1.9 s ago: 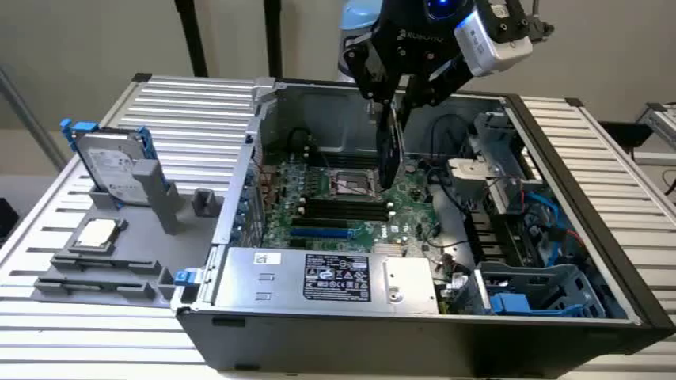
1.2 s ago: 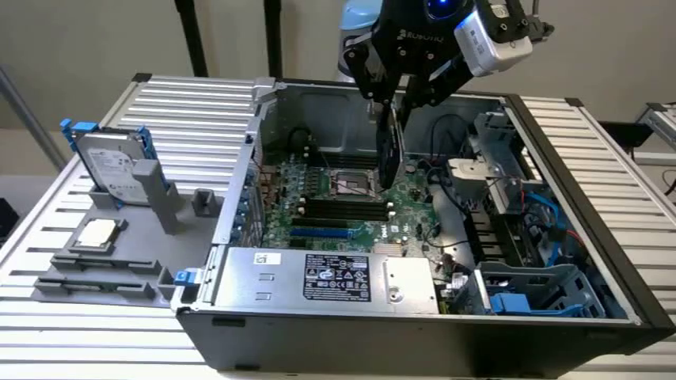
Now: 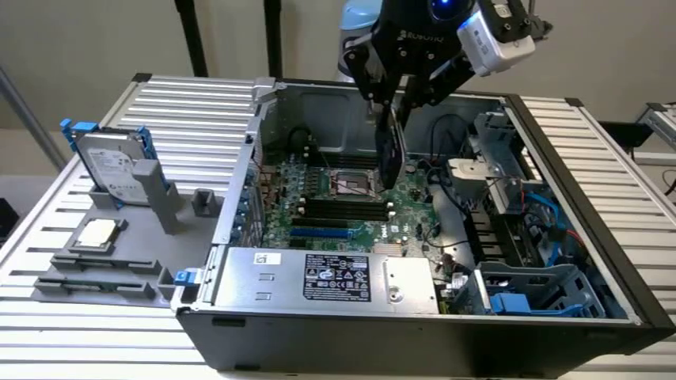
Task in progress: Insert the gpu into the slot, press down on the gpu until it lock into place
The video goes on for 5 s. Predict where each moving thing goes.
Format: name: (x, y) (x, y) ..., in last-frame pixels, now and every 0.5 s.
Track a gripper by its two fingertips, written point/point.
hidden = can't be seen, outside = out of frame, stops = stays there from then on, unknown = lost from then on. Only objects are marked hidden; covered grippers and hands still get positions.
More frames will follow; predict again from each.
gripper: (395, 125)/(381, 124) (393, 126)/(380, 126) (392, 127)/(379, 127) (391, 127)/(378, 129) (390, 128)/(378, 130) (389, 129)/(377, 132) (388, 130)/(377, 134) (387, 131)/(377, 136) (387, 133)/(377, 138) stops

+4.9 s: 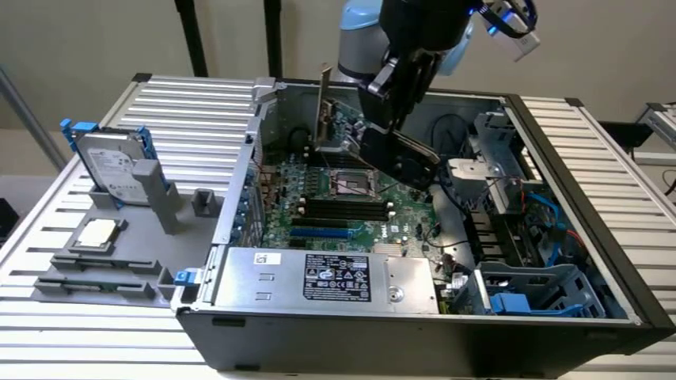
black graphics card: (378, 144) (378, 145) (377, 147) (376, 149) (375, 151) (371, 154) (368, 156) (364, 159) (353, 164) (346, 169) (340, 176)
gripper: (386, 135)/(379, 142) (387, 137)/(381, 144) (388, 138)/(383, 146) (387, 140)/(383, 148) (386, 140)/(383, 149) (384, 140)/(382, 149) (381, 143)/(380, 152) (375, 147)/(375, 156) (362, 152)/(362, 161) (353, 158)/(353, 168) (348, 166)/(348, 175)

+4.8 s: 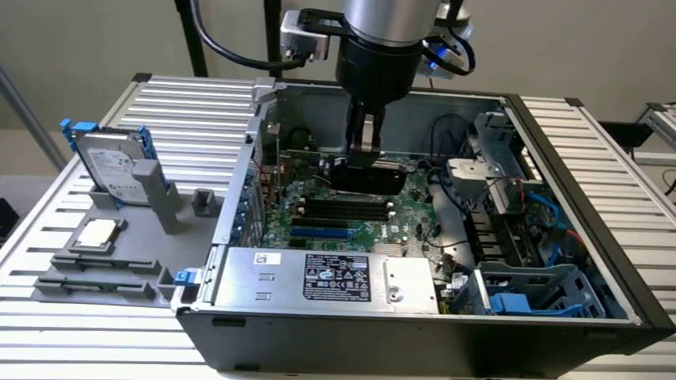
black graphics card: (342, 173) (336, 181) (332, 188) (330, 192) (328, 197) (327, 202) (325, 206) (323, 209) (321, 210) stops
gripper: (350, 163)/(350, 172) (345, 170)/(345, 180) (341, 177)/(340, 186) (339, 182)/(339, 192) (338, 187)/(338, 197) (336, 191)/(335, 201) (335, 196)/(334, 205) (333, 197)/(333, 207) (330, 198)/(329, 207) stops

